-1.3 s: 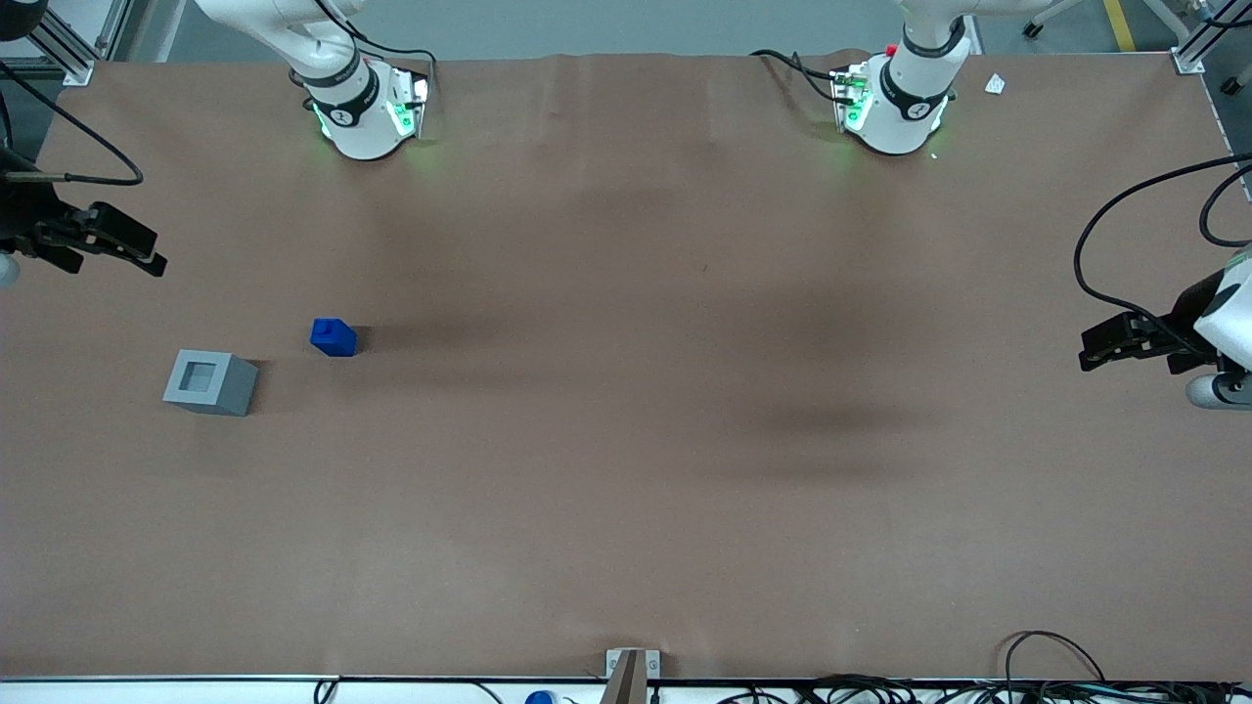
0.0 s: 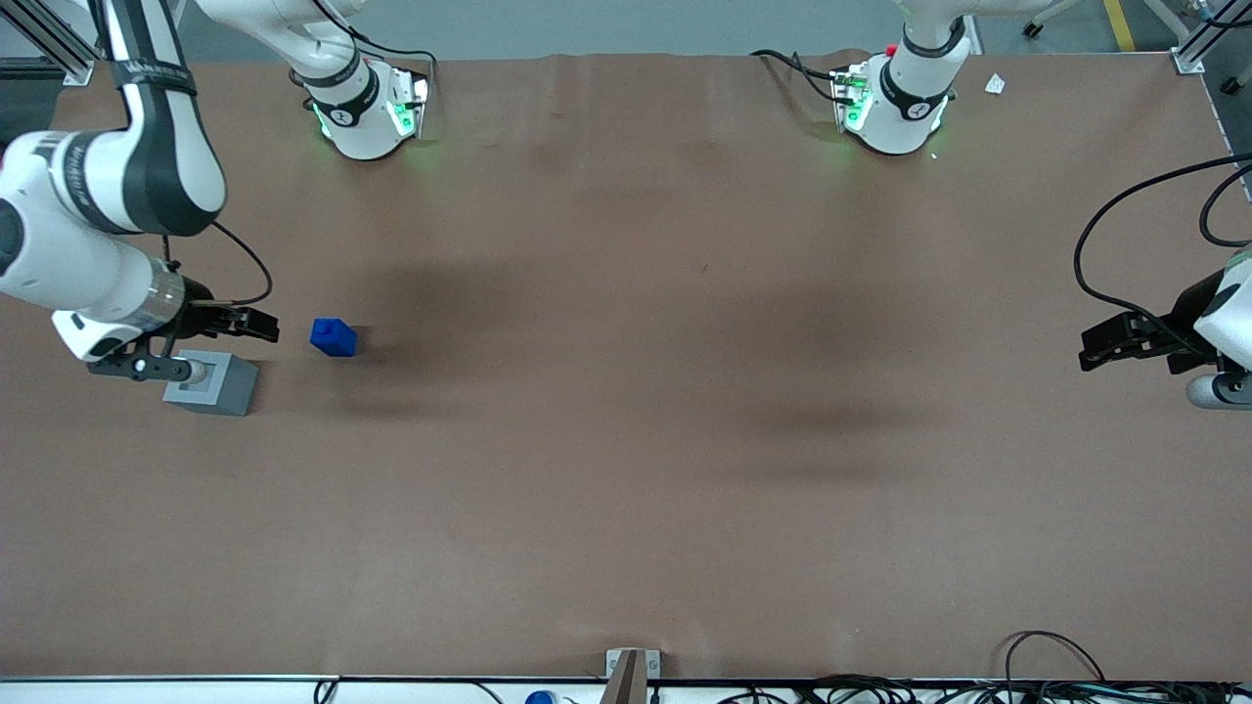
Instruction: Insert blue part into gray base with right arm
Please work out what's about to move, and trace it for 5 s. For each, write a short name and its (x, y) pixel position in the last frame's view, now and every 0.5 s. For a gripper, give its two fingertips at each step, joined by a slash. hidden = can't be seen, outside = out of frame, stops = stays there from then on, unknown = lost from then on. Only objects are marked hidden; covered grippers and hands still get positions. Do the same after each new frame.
blue part: (335, 338) (335, 338) (335, 338) (335, 339) (329, 342) (309, 348) (290, 354) (256, 360) (217, 365) (192, 375) (188, 382)
gripper: (220, 332)/(275, 336) (261, 338)/(307, 341) (288, 333)/(331, 336) (302, 326)/(343, 328) (312, 333)/(349, 335) (315, 338)/(342, 340) (274, 347)/(302, 350) (240, 354)/(269, 356) (197, 361)/(227, 363) (171, 368)/(200, 370) (171, 377)/(200, 380)

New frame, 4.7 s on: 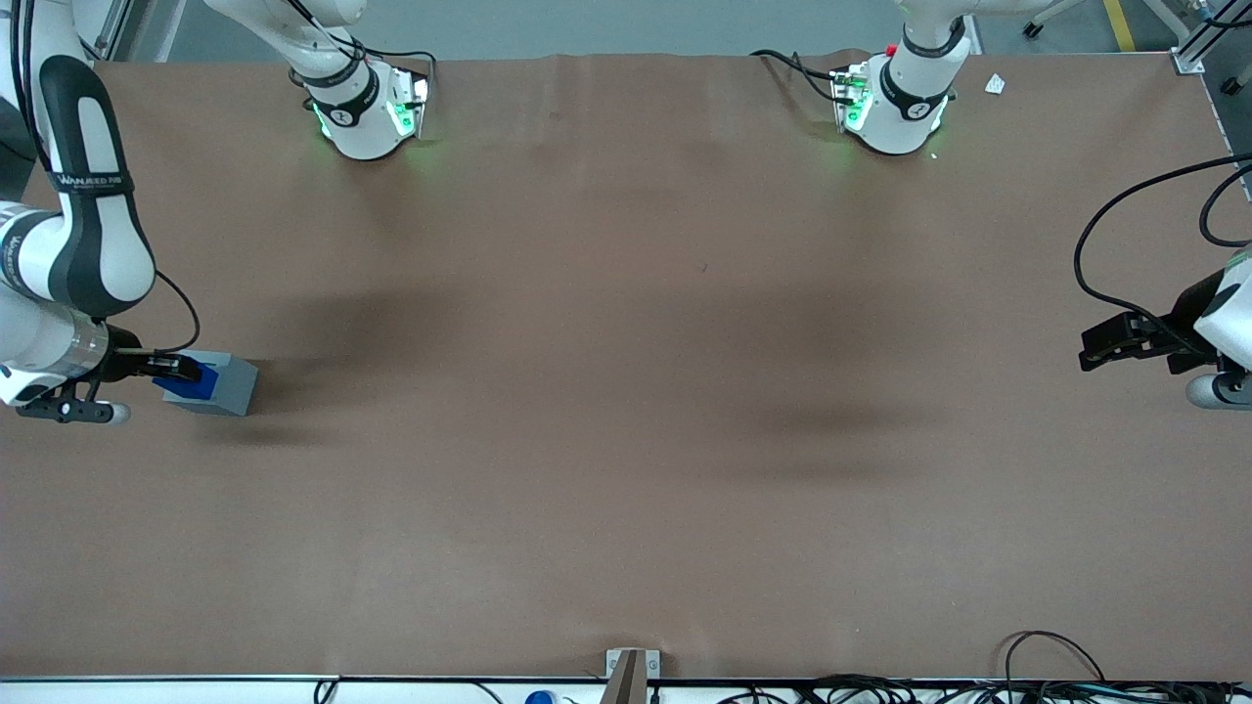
gripper: (171, 374)/(200, 376) (171, 376)/(199, 379) (164, 373)/(192, 376) (169, 368)/(197, 370) (171, 367)/(198, 369) (170, 366)/(197, 368) (168, 364)/(195, 366) (174, 366)/(201, 367) (151, 362)/(202, 363) (127, 333)/(190, 336) (99, 269)/(173, 266)

